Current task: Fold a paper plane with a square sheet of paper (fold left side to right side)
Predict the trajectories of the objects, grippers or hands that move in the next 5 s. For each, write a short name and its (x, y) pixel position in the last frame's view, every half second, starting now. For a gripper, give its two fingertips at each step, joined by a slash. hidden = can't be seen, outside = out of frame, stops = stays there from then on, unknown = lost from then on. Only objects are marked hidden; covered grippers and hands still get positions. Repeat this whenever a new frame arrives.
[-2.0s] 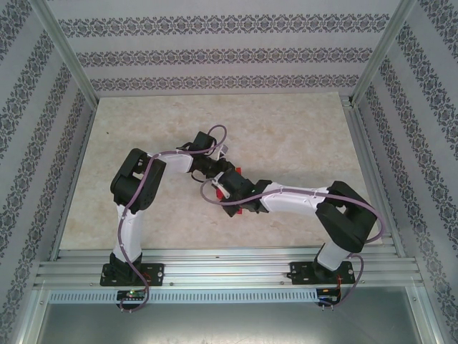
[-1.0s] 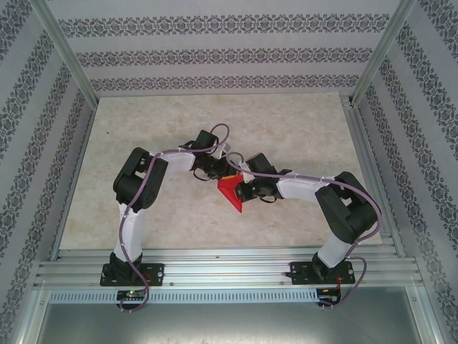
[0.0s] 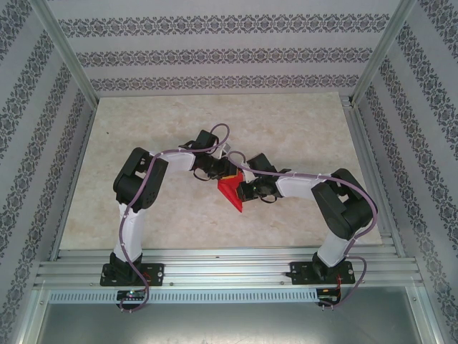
robot's left gripper: (233, 177)/(237, 175) (230, 174)/(236, 172) (215, 164)/(219, 162) (229, 182)/(233, 180) (228, 187)/(232, 185) (225, 191)/(229, 189) stops
robot's right gripper: (238, 195)/(238, 195) (238, 194)/(238, 194) (237, 194)/(237, 194) (237, 194)/(237, 194) (237, 194)/(237, 194) (237, 194)/(237, 194) (237, 194)/(239, 193) (232, 190)/(235, 190) (230, 204)/(233, 204) (231, 206)/(233, 206) (232, 208)/(234, 208)

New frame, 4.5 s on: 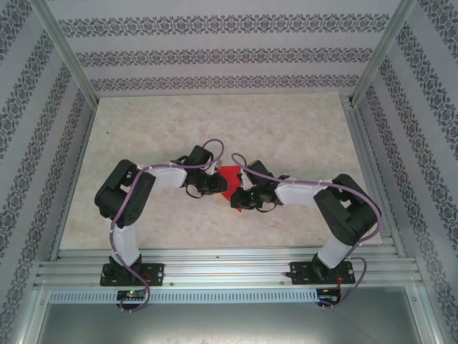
robot's left gripper: (223, 192)/(227, 191) (223, 192)/(227, 191) (223, 192)/(227, 191) (223, 192)/(227, 191) (223, 191)/(227, 190) (225, 184)/(227, 184) (233, 199)/(234, 199) (233, 200)/(233, 200) (229, 197)/(230, 197) (221, 187)/(223, 187) (203, 175)/(207, 173)
robot's right gripper: (231, 206)/(233, 206) (232, 208)/(234, 208) (237, 214)/(238, 214) (233, 204)/(235, 205) (235, 209)/(236, 210) stops

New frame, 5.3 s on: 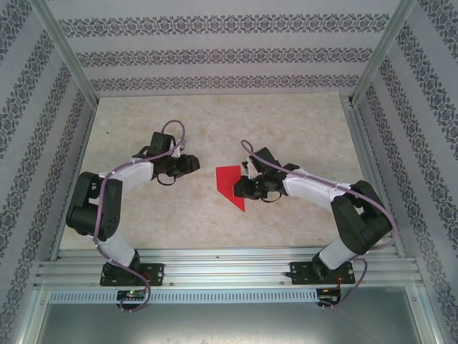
robot's left gripper: (193, 170)/(199, 167) (202, 183)/(210, 178) (212, 179)/(220, 174) (218, 180)/(225, 176) (223, 179)/(224, 178) (224, 179)/(225, 179) (224, 179)/(225, 179) (223, 178)/(225, 177) (206, 166)/(216, 161) (216, 184)/(219, 182) (222, 184)/(227, 182)
robot's right gripper: (235, 195)/(238, 196) (236, 190)/(239, 191) (238, 190)/(241, 190) (239, 190)/(242, 190) (240, 188)/(246, 189) (231, 201)/(241, 197) (233, 200)/(242, 195) (237, 199)/(240, 197) (237, 200)/(237, 200) (233, 198)/(234, 198) (232, 198)/(233, 198)

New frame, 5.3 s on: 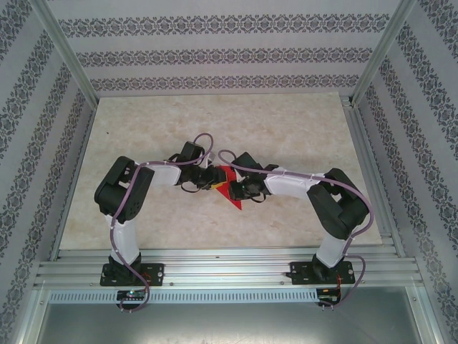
robot's right gripper: (232, 195)/(235, 195) (231, 192)/(236, 192) (229, 192)/(230, 192) (231, 192)/(233, 192) (233, 190)/(235, 190) (231, 188)/(236, 189) (230, 182)/(235, 183) (233, 181)/(233, 181) stops

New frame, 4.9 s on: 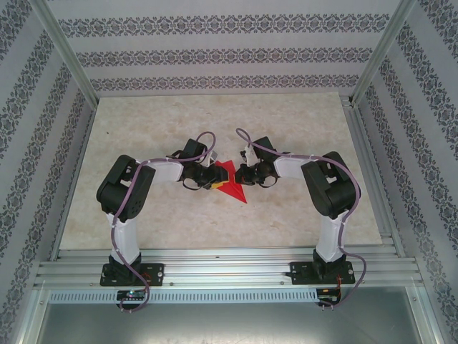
robot's left gripper: (222, 185)/(229, 181) (222, 185)/(229, 181) (222, 185)/(229, 181) (222, 185)/(229, 181) (222, 173)/(227, 170) (229, 170)/(234, 168) (229, 174)/(233, 171) stops
robot's right gripper: (235, 182)/(235, 182) (235, 181)/(235, 181) (235, 181)/(235, 181) (236, 181)/(236, 181) (235, 181)/(235, 181) (235, 182)/(235, 182) (234, 181)/(234, 181) (234, 180)/(238, 180) (237, 187)/(240, 188) (236, 194)/(238, 195) (238, 195)/(241, 196)

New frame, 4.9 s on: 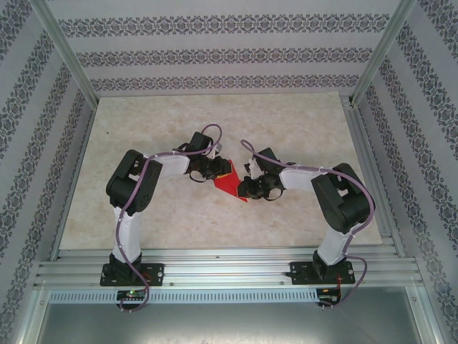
robot's left gripper: (227, 175)/(231, 173) (227, 175)/(231, 173) (227, 175)/(231, 173) (227, 175)/(231, 173) (227, 175)/(231, 173) (226, 174)/(231, 172) (226, 163)/(230, 162) (239, 183)/(241, 182) (237, 186)/(239, 185) (233, 183)/(235, 182) (229, 178)/(233, 177)

